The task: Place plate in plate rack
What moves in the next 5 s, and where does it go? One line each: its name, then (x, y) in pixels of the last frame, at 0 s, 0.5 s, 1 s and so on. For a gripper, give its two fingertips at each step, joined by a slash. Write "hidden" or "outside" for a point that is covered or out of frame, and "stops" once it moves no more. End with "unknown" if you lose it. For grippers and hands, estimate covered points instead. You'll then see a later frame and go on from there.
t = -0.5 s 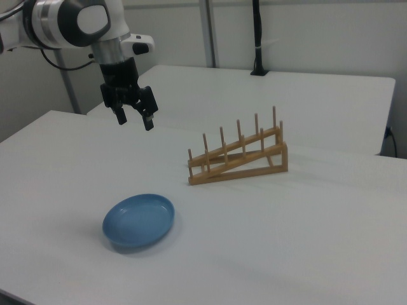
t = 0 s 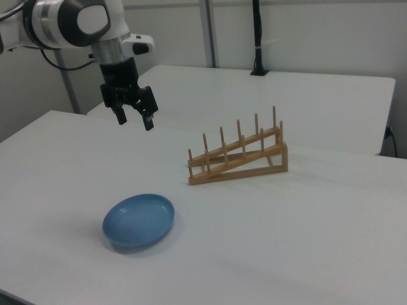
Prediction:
blue plate: (139, 220) (139, 220) (139, 220) (139, 221) (140, 222) (141, 223) (142, 223) (142, 223) (147, 209) (156, 187) (178, 154)
gripper: (150, 129)/(125, 124) (150, 130)/(125, 124) (170, 152)/(140, 149) (190, 204)/(165, 206) (185, 226)/(168, 228) (180, 224)/(174, 225) (181, 221)/(176, 221) (181, 221)/(175, 221) (181, 215)/(180, 215) (189, 180)/(187, 180) (200, 119)/(199, 119)

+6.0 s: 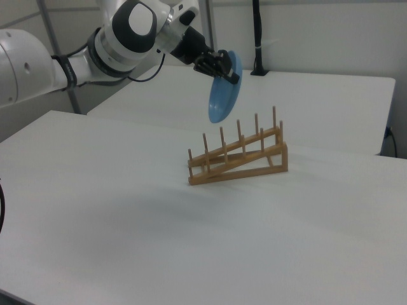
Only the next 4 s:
blue plate: (225, 86) (231, 98) (235, 108) (235, 116) (235, 123) (234, 128) (234, 132) stops
gripper: (238, 80)/(237, 81) (245, 91)/(244, 91) (245, 100)/(244, 100) (246, 110)/(245, 110) (242, 114)/(239, 115) (241, 103)/(226, 109) (211, 95)/(195, 94) (169, 105)/(148, 99) (145, 123)/(120, 115)

